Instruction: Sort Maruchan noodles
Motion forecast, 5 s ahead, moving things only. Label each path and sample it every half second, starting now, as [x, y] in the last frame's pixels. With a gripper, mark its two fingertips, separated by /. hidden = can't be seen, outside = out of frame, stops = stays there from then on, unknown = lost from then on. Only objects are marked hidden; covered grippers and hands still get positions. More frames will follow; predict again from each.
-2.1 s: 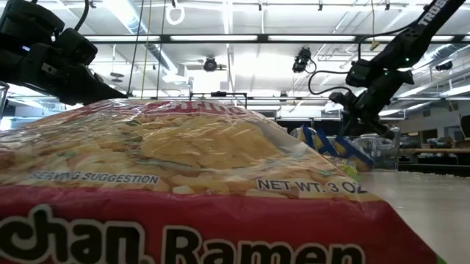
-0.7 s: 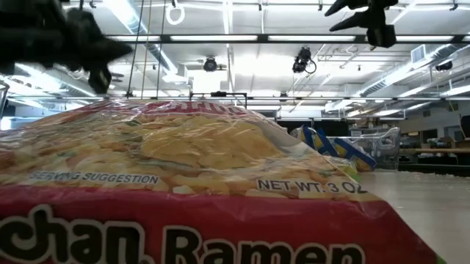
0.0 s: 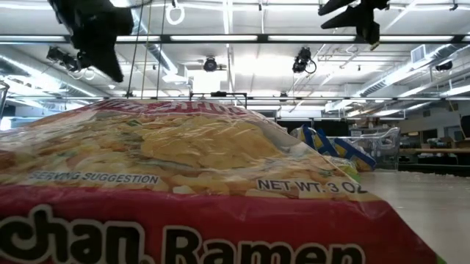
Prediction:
blue and yellow soy sauce ramen packet: hidden hidden hidden hidden hidden hidden hidden hidden hidden [292, 10] [333, 22]
robot's left gripper: [120, 84]/[120, 83] [113, 109]/[113, 109] [112, 135]/[107, 137] [94, 145]/[85, 152] [63, 152]/[56, 166] [148, 147]/[146, 149] [122, 163]/[111, 172] [130, 170]/[129, 172] [210, 84]/[210, 83] outside outside
robot's right gripper: [319, 15]/[321, 28] [321, 7]/[323, 24] [326, 8]/[329, 26] [333, 16]/[336, 33] [336, 18]/[338, 35] [337, 16]/[339, 34] [337, 16]/[339, 34] [337, 17]/[338, 34] [338, 19]/[337, 33] [340, 14]/[335, 28] [346, 2]/[339, 18]

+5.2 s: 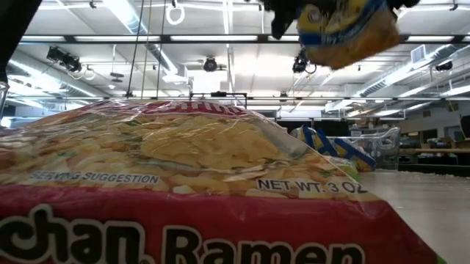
blue and yellow soy sauce ramen packet: [348, 28] [345, 133] [352, 155] [352, 155] [355, 155] [350, 138] [356, 118] [363, 99] [355, 133] [369, 150] [370, 152]
pink and green shrimp ramen packet: [317, 169] [320, 169] [327, 170] stops
robot's left gripper: [332, 14]/[333, 12] [336, 114]/[338, 114] [318, 120]/[324, 119] [218, 81]/[219, 81] [185, 21]/[190, 19] outside outside outside outside outside outside
robot's right gripper: [361, 5]/[353, 22] [369, 60]/[364, 71] [361, 88]/[355, 91] [359, 120]/[355, 120] [354, 150]/[358, 144] [350, 117]/[350, 117] [354, 66]/[354, 66] [363, 84]/[363, 84] [360, 115]/[361, 115] [367, 134]/[367, 134] [361, 136]/[368, 135]

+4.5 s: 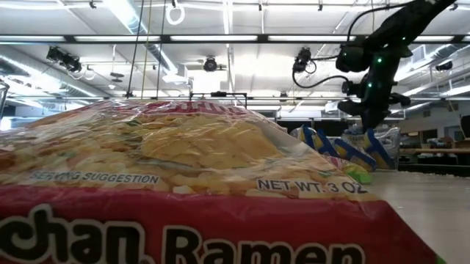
pink and green shrimp ramen packet: [327, 170] [327, 170] [327, 170] [327, 170] [327, 170] [327, 170] [377, 173] [398, 174] [393, 172] [319, 134] [245, 107]
robot's left gripper: outside outside outside outside outside [135, 3]/outside [136, 1]/outside outside outside [170, 8]/outside [165, 49]/[159, 32]
robot's right gripper: [367, 134]/[367, 134] [361, 136]/[368, 135] [324, 97]/[331, 100] [286, 15]/[289, 28] [250, 32]/[255, 41] [297, 133]/[302, 132] [334, 121]/[337, 125] [405, 133]/[428, 138] [369, 162]/[382, 167] [317, 113]/[317, 114] [252, 94]/[252, 94]

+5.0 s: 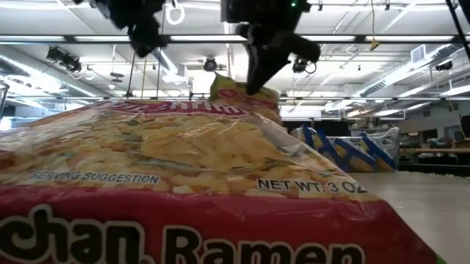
robot's left gripper: [165, 49]/[159, 32] [159, 103]/[155, 88] [192, 121]/[197, 100] [186, 155]/[192, 134] [213, 116]/[213, 115] [210, 84]/[210, 84] [202, 122]/[203, 122] [196, 124]/[196, 124] [191, 129]/[196, 129] [191, 105]/[201, 104] [218, 68]/[220, 60]
robot's right gripper: [252, 94]/[252, 94] [220, 124]/[218, 122] [227, 9]/[233, 29] [243, 7]/[250, 27] [306, 22]/[311, 28] [314, 47]/[323, 59] [317, 44]/[324, 60] [324, 45]/[329, 62] [337, 47]/[338, 65] [335, 47]/[335, 64] [345, 12]/[338, 38]

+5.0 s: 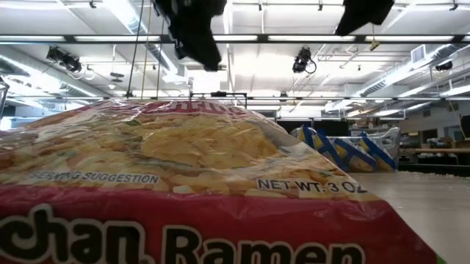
robot's left gripper: [218, 68]/[220, 60] [235, 95]/[235, 89] [226, 125]/[226, 123] [212, 144]/[210, 144] [198, 155]/[196, 157] [211, 134]/[216, 137] [225, 142]/[234, 143] [214, 160]/[224, 149] [260, 105]/[267, 96] [227, 146]/[236, 143] [206, 125]/[211, 112]
robot's right gripper: [345, 12]/[338, 38] outside/[439, 18] outside outside outside outside outside outside [426, 18]/[429, 56] [370, 39]/[379, 67] [362, 33]/[372, 62]

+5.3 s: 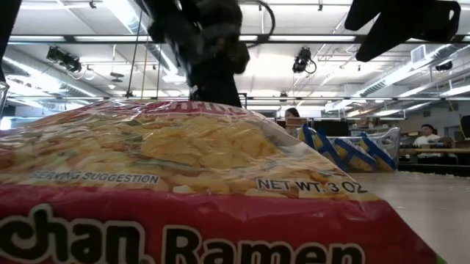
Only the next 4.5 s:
robot's left gripper: [234, 124]/[239, 113] [245, 164]/[244, 156] [230, 150]/[232, 140] [220, 171]/[218, 163] [216, 166]/[216, 166] [217, 89]/[217, 88] [212, 94]/[214, 94] [194, 127]/[197, 127] [198, 130]/[202, 130] [197, 119]/[202, 119]
robot's right gripper: [349, 32]/[360, 60] [335, 26]/[347, 55] [336, 30]/[348, 57] [339, 34]/[350, 61] [332, 44]/[345, 68] [331, 51]/[344, 73] [318, 51]/[330, 74] [302, 61]/[310, 82] [343, 48]/[342, 60] [343, 30]/[342, 44]

